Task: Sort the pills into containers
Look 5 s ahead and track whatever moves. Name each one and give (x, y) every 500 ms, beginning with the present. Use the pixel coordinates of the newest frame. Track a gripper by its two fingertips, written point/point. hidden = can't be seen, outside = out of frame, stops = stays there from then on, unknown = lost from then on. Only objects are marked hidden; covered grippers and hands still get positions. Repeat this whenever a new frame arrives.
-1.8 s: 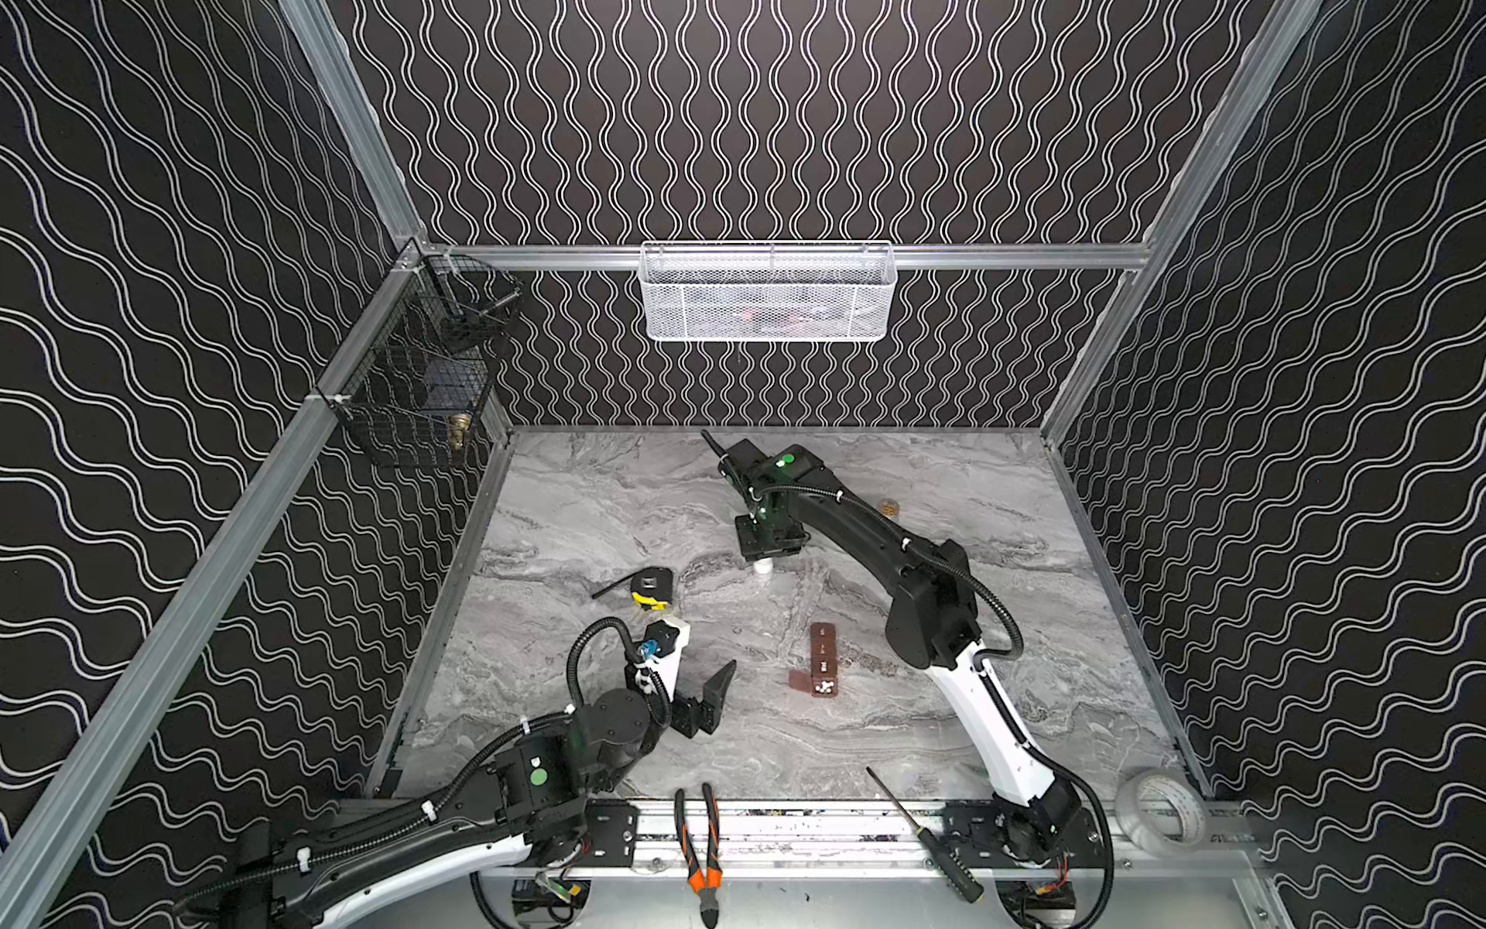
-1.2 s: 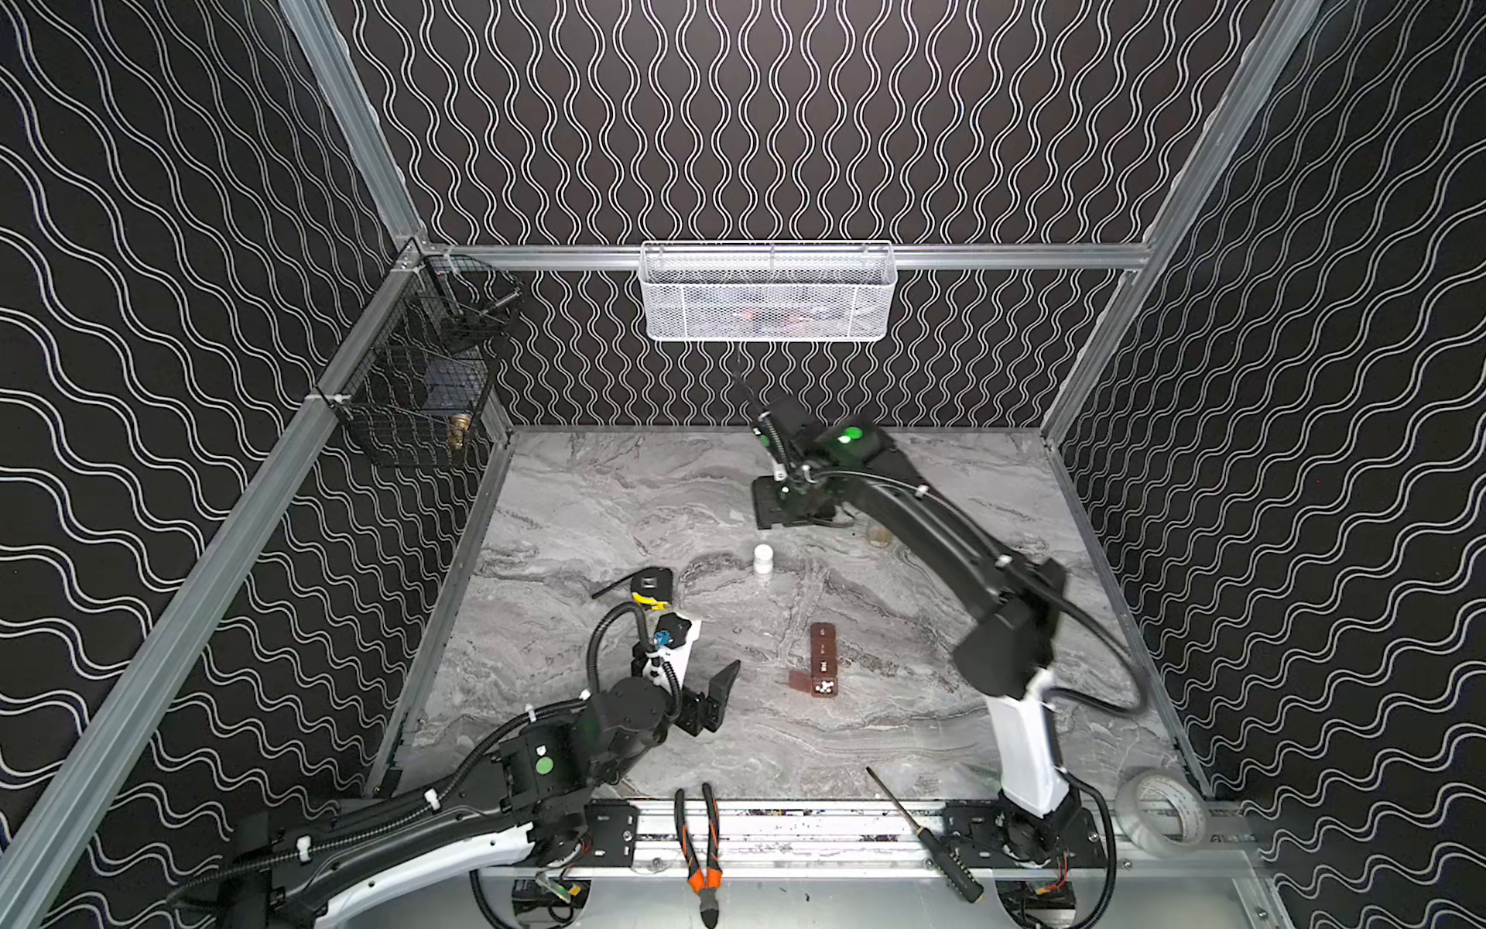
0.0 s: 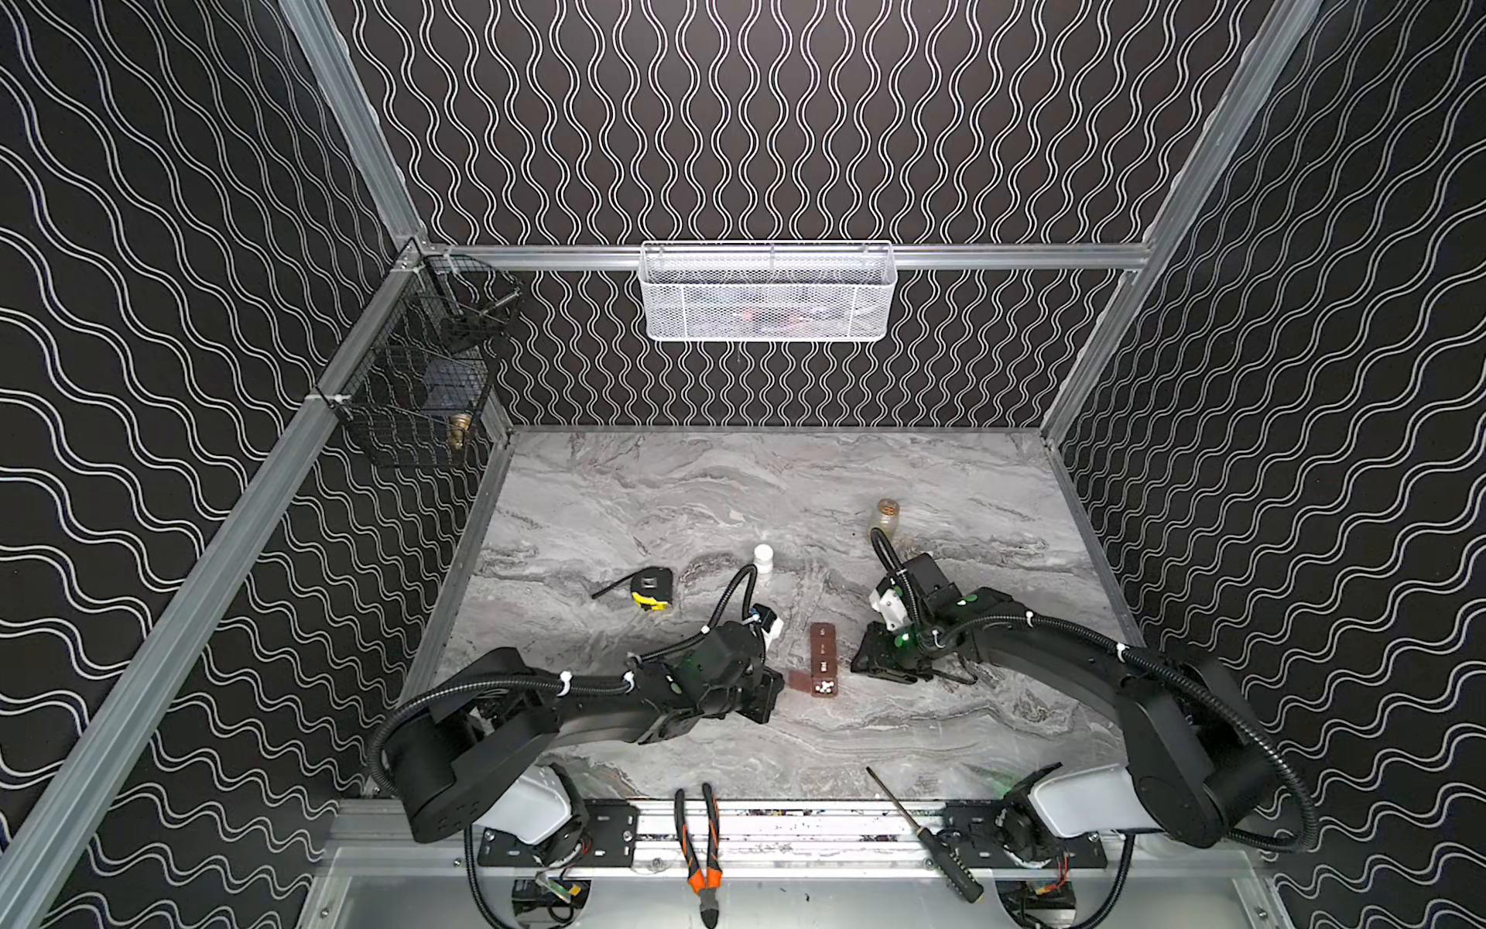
left gripper: (783, 683)/(778, 671) (789, 683)/(785, 671) (796, 680)/(792, 669) (808, 678)/(803, 667) (815, 678)/(811, 665) (821, 678)/(816, 664) stops

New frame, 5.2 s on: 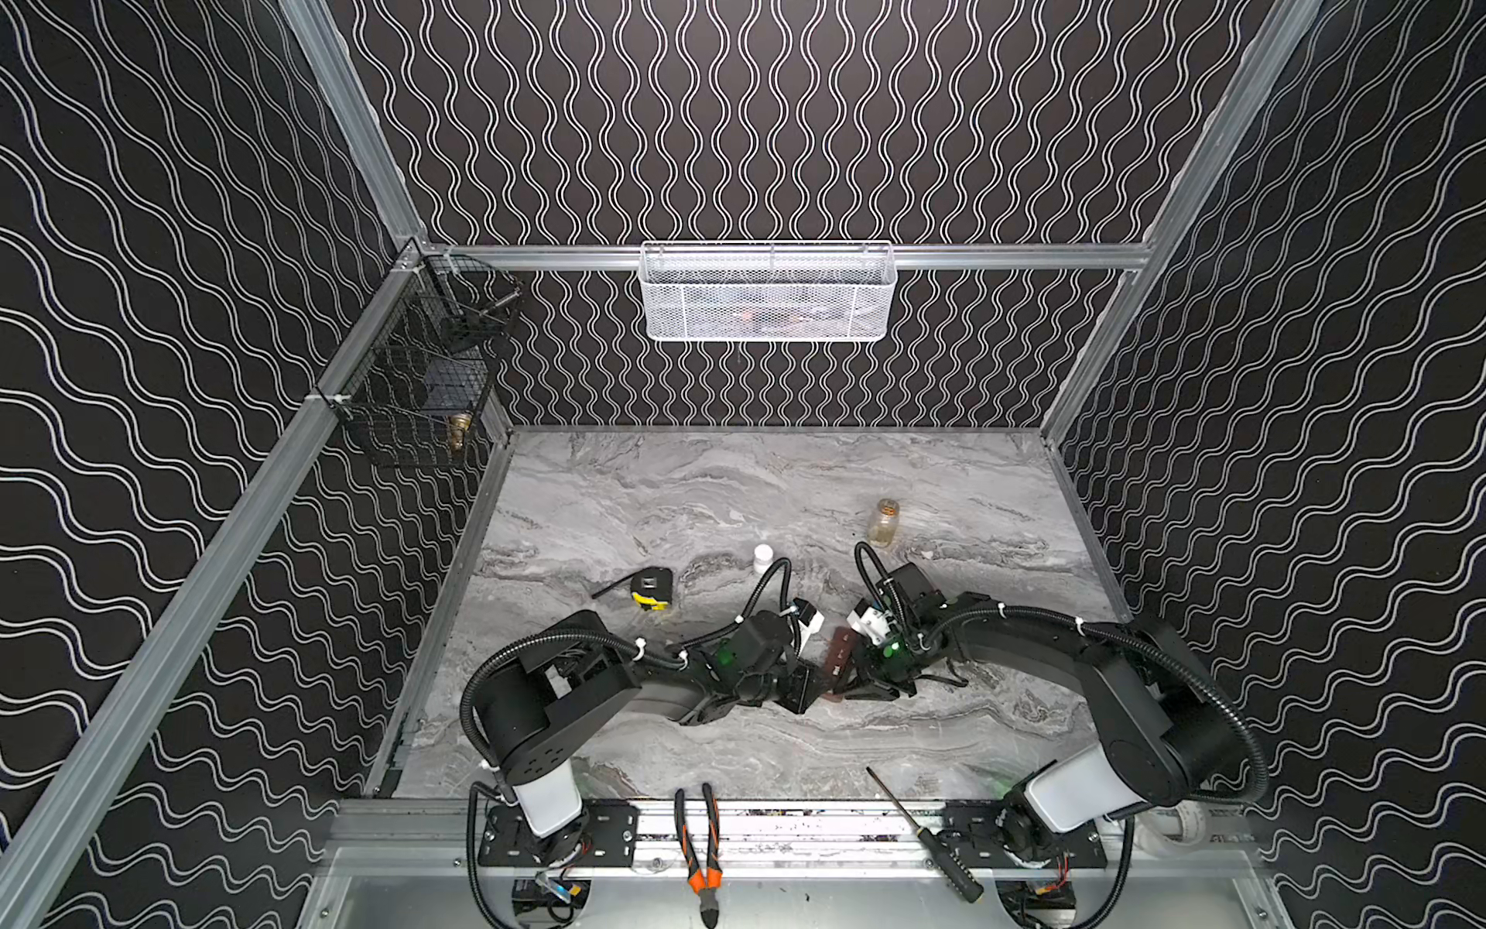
left gripper: (829, 678)/(824, 664) (832, 691)/(826, 676) (832, 695)/(825, 679) (827, 692)/(822, 676) (824, 690)/(820, 674) (829, 691)/(823, 675) (828, 692)/(823, 674) (827, 691)/(822, 672) (830, 683)/(825, 664) (803, 639)/(796, 625) (750, 650)/(741, 639)
right gripper: (852, 669)/(840, 692) (850, 672)/(840, 692) (850, 674)/(841, 692) (850, 675)/(844, 692) (850, 676)/(845, 692) (848, 676)/(842, 692) (849, 676)/(842, 692) (851, 676)/(846, 692) (845, 657)/(847, 670) (831, 636)/(845, 648) (815, 662)/(850, 662)

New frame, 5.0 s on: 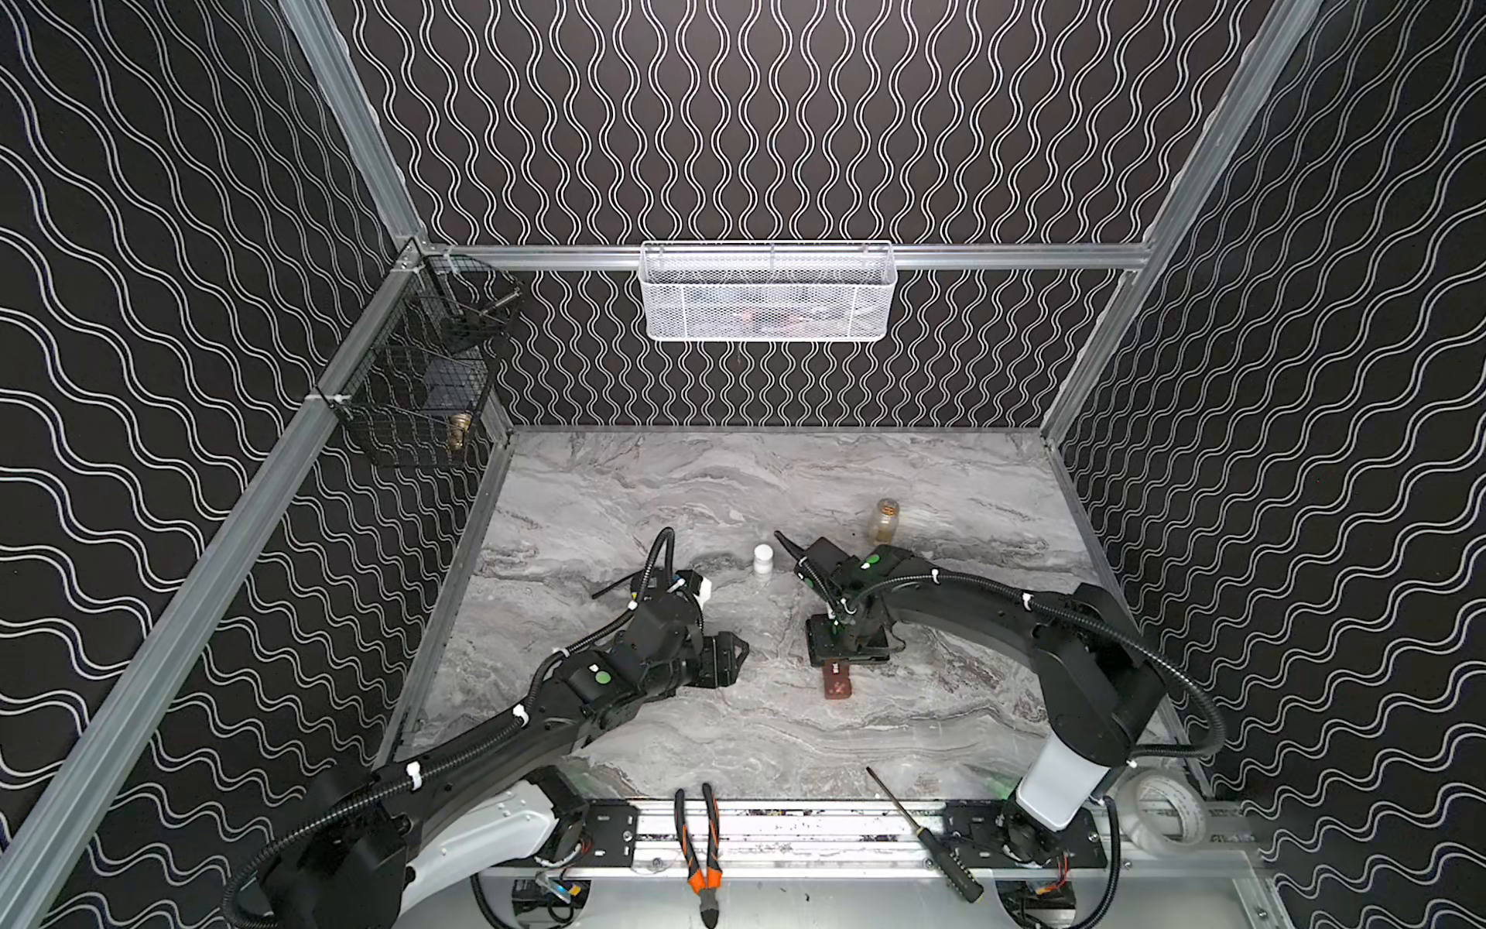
left gripper: (750, 650)/(741, 639) (745, 657)/(736, 646) (745, 657)/(736, 646) (745, 657)/(736, 646) (775, 639)/(767, 628) (813, 615)/(806, 606) (820, 621)/(814, 611) (825, 630)/(821, 617) (823, 633)/(818, 618) stops

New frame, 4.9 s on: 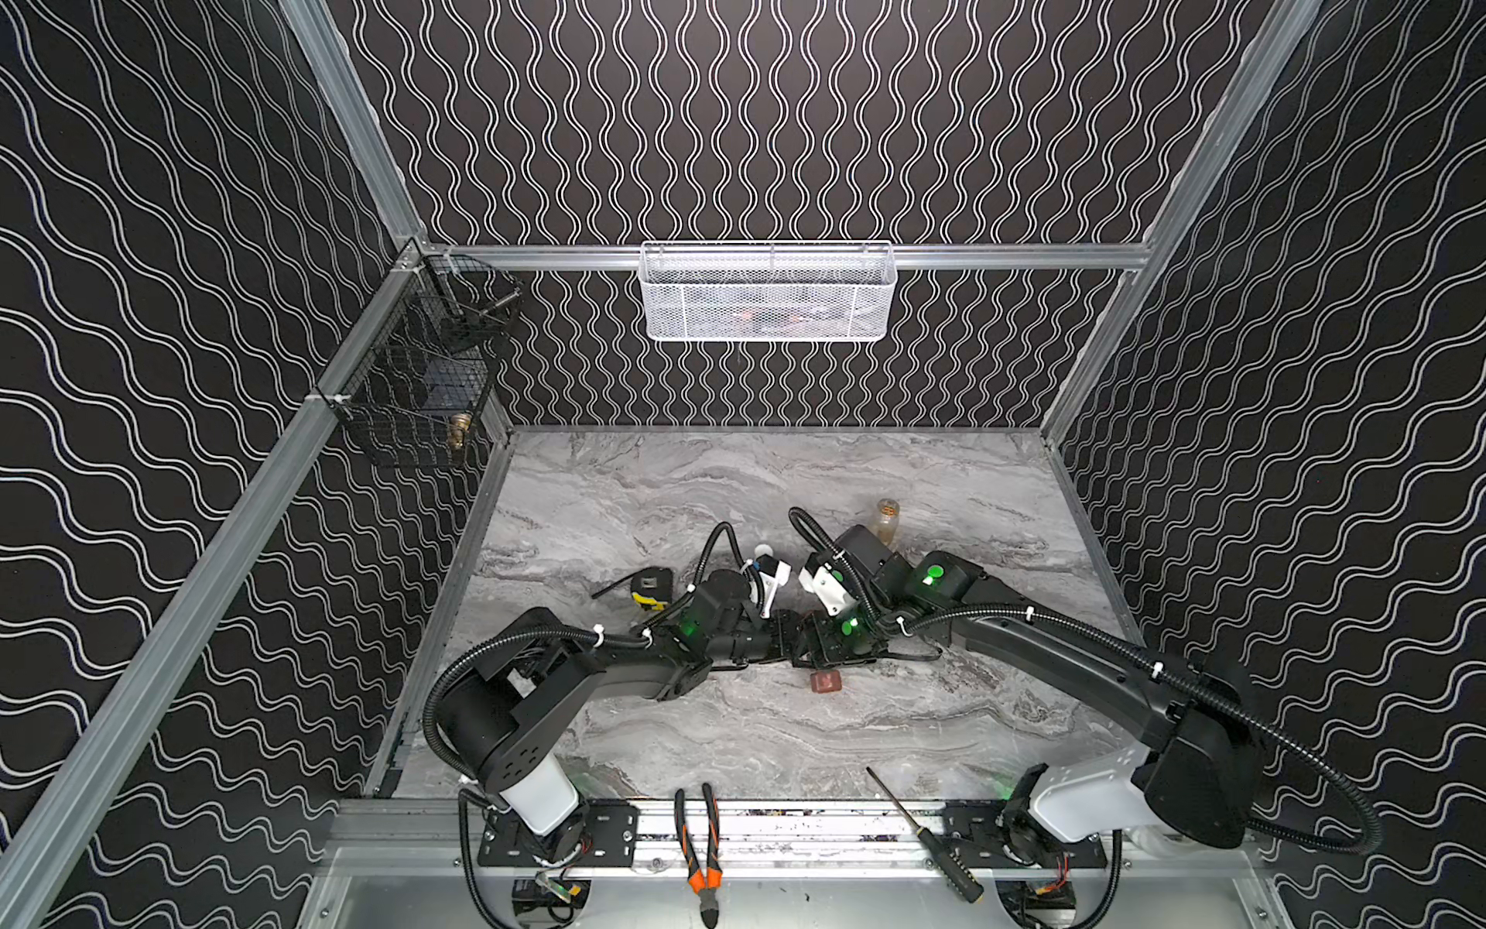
dark red pill organizer: (822, 655) (819, 656) (815, 662) (809, 672) (802, 679) (798, 680) stops
left gripper: (815, 641)/(810, 625) (812, 642)/(808, 626) (808, 647)/(803, 631) (802, 660)/(797, 640) (799, 664)/(806, 645) (796, 661)/(804, 644) (790, 664)/(794, 646) (782, 669)/(782, 651) (772, 674)/(769, 660) stops

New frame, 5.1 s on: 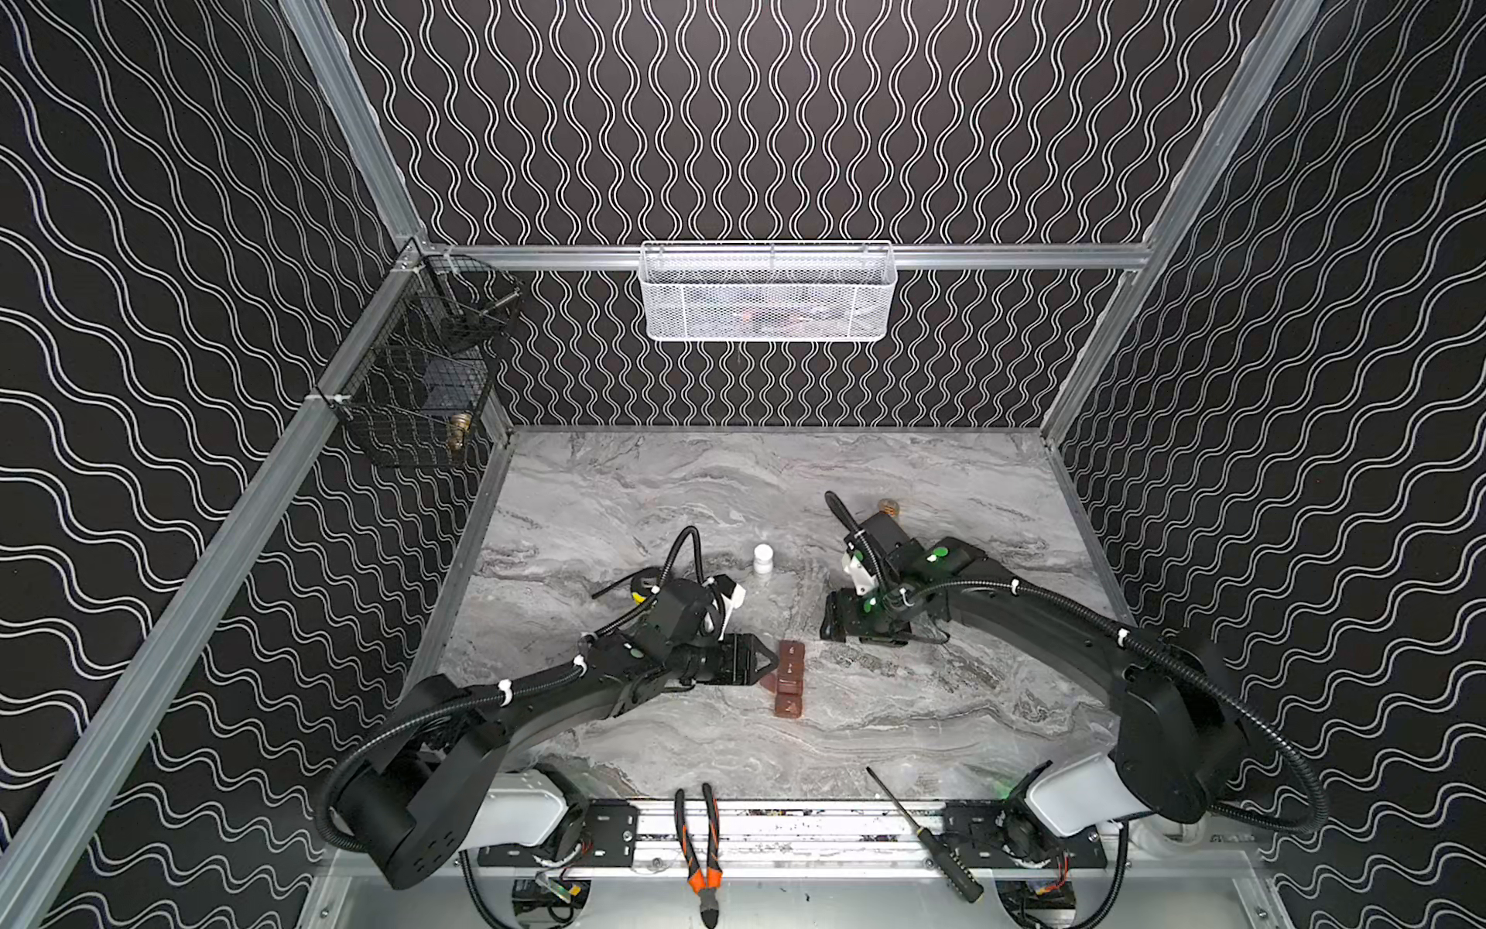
clear bottle of yellowish pills: (885, 520) (885, 520) (885, 520) (884, 521) (882, 523) (880, 526) (864, 542) (831, 586) (816, 610) (812, 624) (811, 629)
brown bottle cap: (887, 506) (887, 506) (887, 506) (887, 506) hidden hidden hidden (837, 575) (825, 597) (821, 610) (821, 616)
left gripper: (778, 667)/(773, 655) (768, 633)/(762, 623) (759, 617)/(752, 608) (757, 622)/(750, 613) (759, 622)/(752, 613) (756, 619)/(749, 610) (765, 613)/(750, 605) (811, 640)/(774, 624) (829, 643)/(791, 619) (834, 653)/(795, 626) (835, 653)/(797, 627)
right gripper: (820, 634)/(840, 643) (854, 546)/(885, 555) (863, 501)/(901, 510) (861, 502)/(900, 511) (862, 511)/(898, 521) (864, 516)/(894, 525) (850, 534)/(877, 543) (828, 577)/(844, 584) (820, 597)/(833, 604) (820, 608)/(832, 615) (821, 614)/(831, 621)

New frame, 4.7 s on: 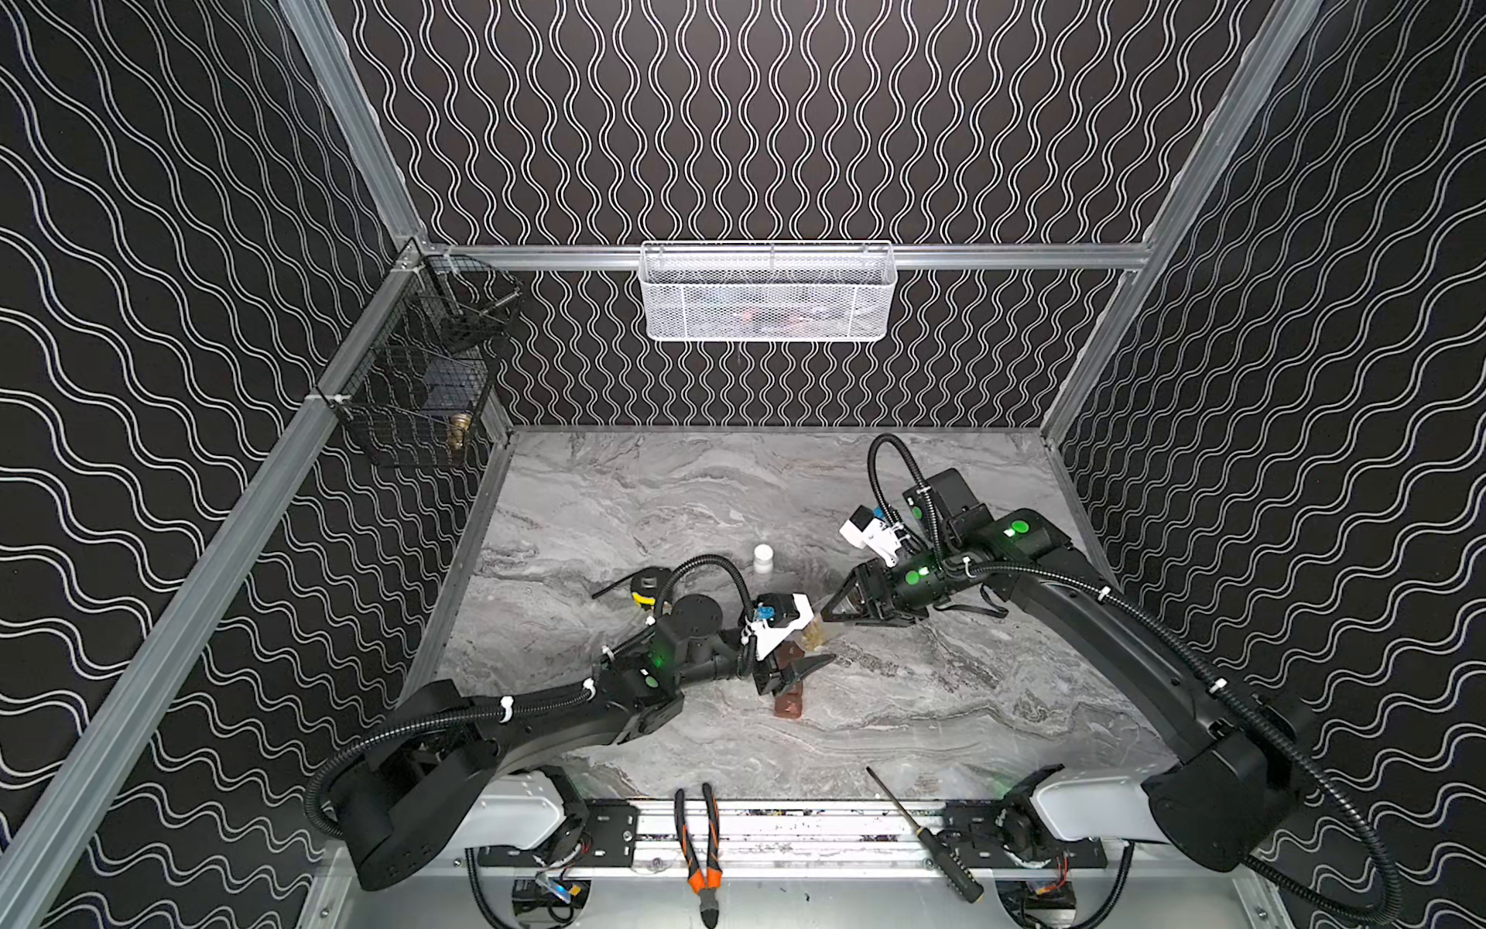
clear bottle of yellowish pills: (810, 629) (812, 629) (807, 630) (793, 629) (777, 618) (776, 618) (776, 618) (776, 618) (782, 618) (788, 625) (794, 648)
left gripper: (836, 657)/(796, 629) (834, 651)/(798, 626) (827, 645)/(794, 622) (812, 636)/(783, 611) (799, 625)/(776, 592) (799, 625)/(776, 590) (799, 625)/(776, 590) (800, 625)/(776, 590) (804, 628)/(781, 593) (809, 637)/(786, 602) (813, 664)/(789, 627)
right gripper: (820, 613)/(831, 620) (821, 615)/(831, 622) (823, 607)/(834, 614) (826, 587)/(840, 594) (821, 576)/(833, 582) (804, 584)/(816, 591) (796, 589)/(808, 595) (796, 590)/(808, 595) (798, 591)/(809, 596) (806, 603)/(815, 608) (817, 632)/(824, 641)

